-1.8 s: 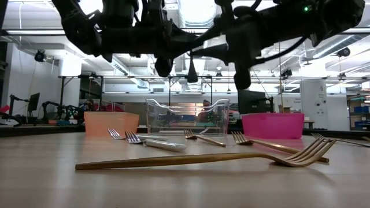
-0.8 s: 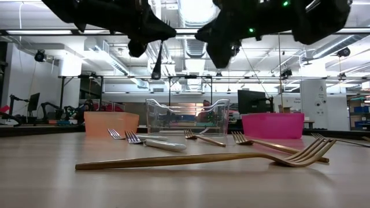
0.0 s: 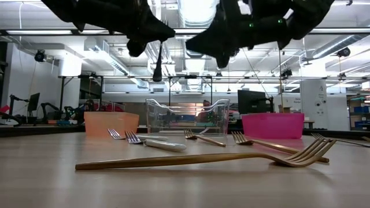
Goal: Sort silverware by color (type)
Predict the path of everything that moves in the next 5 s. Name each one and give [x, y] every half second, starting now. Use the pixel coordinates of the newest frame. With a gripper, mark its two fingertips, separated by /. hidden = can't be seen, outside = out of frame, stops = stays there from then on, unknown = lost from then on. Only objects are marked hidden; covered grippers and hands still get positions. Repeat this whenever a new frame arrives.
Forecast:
dark metal fork: [161, 51] [164, 51] [166, 50] [167, 48] [169, 42] [171, 39] [171, 43] [171, 49] [174, 62] [176, 67] [183, 67]
robot's left gripper: [174, 34]/[174, 34] [176, 32]/[176, 32] [176, 33]/[176, 33] [177, 31]/[177, 31] [177, 29]/[177, 29] [178, 21]/[178, 21] [178, 22]/[178, 22] [177, 25]/[178, 21] [173, 34]/[177, 26] [163, 32]/[165, 25] [176, 48]/[180, 41]
robot's right gripper: [185, 45]/[186, 48] [178, 57]/[178, 59] [178, 53]/[179, 56] [179, 45]/[180, 51] [178, 43]/[179, 52] [164, 54]/[166, 62] [161, 55]/[161, 55] [163, 58]/[163, 58] [165, 60]/[165, 60] [169, 64]/[169, 64] [176, 65]/[176, 65]

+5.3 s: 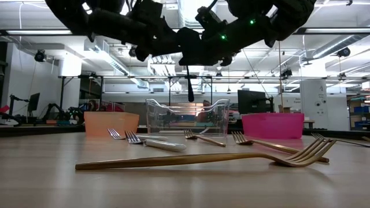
dark metal fork: [187, 66] [194, 68] [198, 61] [201, 51] [202, 40] [205, 36] [202, 53] [189, 59] [184, 47] [184, 44] [184, 44]
robot's left gripper: [182, 49]/[186, 43] [183, 37]/[189, 28] [180, 49]/[187, 43] [179, 37]/[185, 29] [200, 30]/[204, 15] [213, 38]/[215, 29] [212, 42]/[212, 42] [198, 58]/[198, 58] [192, 39]/[192, 39] stops
robot's right gripper: [180, 64]/[180, 64] [188, 64]/[188, 64] [184, 63]/[184, 63] [211, 13]/[211, 13] [199, 5]/[199, 5] [193, 7]/[193, 7] [193, 7]/[193, 7] [200, 5]/[203, 15] [198, 30]/[200, 38] [187, 22]/[188, 26] [185, 21]/[185, 21]

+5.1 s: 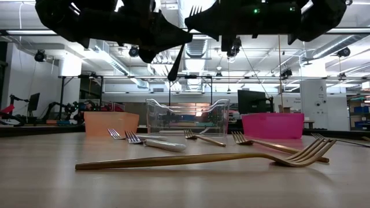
dark metal fork: [184, 44] [191, 49] [195, 53] [195, 53] [195, 53] [191, 57] [173, 61] [138, 67] [122, 83] [117, 88] [121, 93]
robot's left gripper: [191, 39]/[192, 38] [182, 52]/[188, 49] [196, 50]/[204, 47] [201, 48]/[202, 47] [202, 48]/[202, 48] [199, 51]/[199, 51] [181, 57]/[181, 57] [141, 70]/[141, 70] [127, 87]/[127, 87] [120, 91]/[120, 91] [127, 97]/[127, 97]
robot's right gripper: [185, 22]/[185, 22] [194, 36]/[194, 36] [195, 37]/[195, 37] [195, 37]/[195, 37] [195, 36]/[196, 38] [193, 31]/[199, 38] [203, 21]/[210, 27] [217, 44]/[224, 46] [228, 71]/[232, 71] [235, 77]/[238, 76] [236, 75]/[238, 73]

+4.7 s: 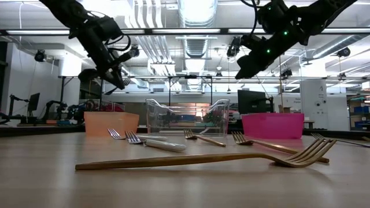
dark metal fork: [118, 87] [123, 96] [118, 100] [115, 104] [114, 107] [115, 111] [115, 114] stops
robot's left gripper: [123, 89]/[123, 89] [128, 99]/[128, 99] [122, 104]/[122, 104] [120, 106]/[120, 106] [118, 113]/[118, 113] [119, 116]/[119, 116] stops

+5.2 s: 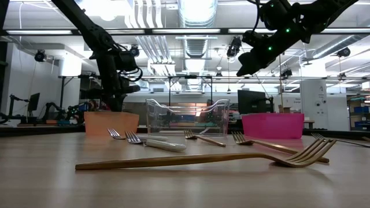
robot's left gripper: [118, 116]/[118, 116] [118, 116]/[118, 116] [118, 116]/[119, 116] [118, 114]/[122, 114] [143, 86]/[145, 86] [157, 61]/[158, 60] [159, 27]/[159, 27] [150, 36]/[151, 36] [149, 39]/[150, 40] stops
robot's right gripper: [237, 75]/[239, 74] [237, 75]/[239, 74] [237, 75]/[239, 74] [237, 75]/[239, 74] [230, 66]/[232, 67] [220, 61]/[221, 64] [223, 59]/[225, 64] [218, 46]/[220, 52] [227, 77]/[231, 81] [280, 95]/[285, 96] [269, 105]/[278, 107]

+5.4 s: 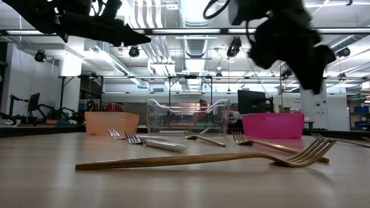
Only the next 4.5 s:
robot's left gripper: [150, 41]/[151, 41] [150, 40]/[151, 41] [150, 40]/[151, 41] [150, 40]/[151, 40] [150, 40]/[151, 40] [145, 32]/[147, 33] [139, 15]/[141, 16] [132, 21]/[135, 23] [133, 27]/[135, 29] [132, 27]/[135, 29]
robot's right gripper: [311, 89]/[319, 93] [366, 91]/outside [334, 106]/[340, 109] [329, 112]/[344, 116] [345, 112]/[359, 113] [310, 87]/[323, 94] [263, 68]/[272, 76] [256, 90]/[265, 92] [269, 109]/[274, 109] [269, 122]/[270, 121]

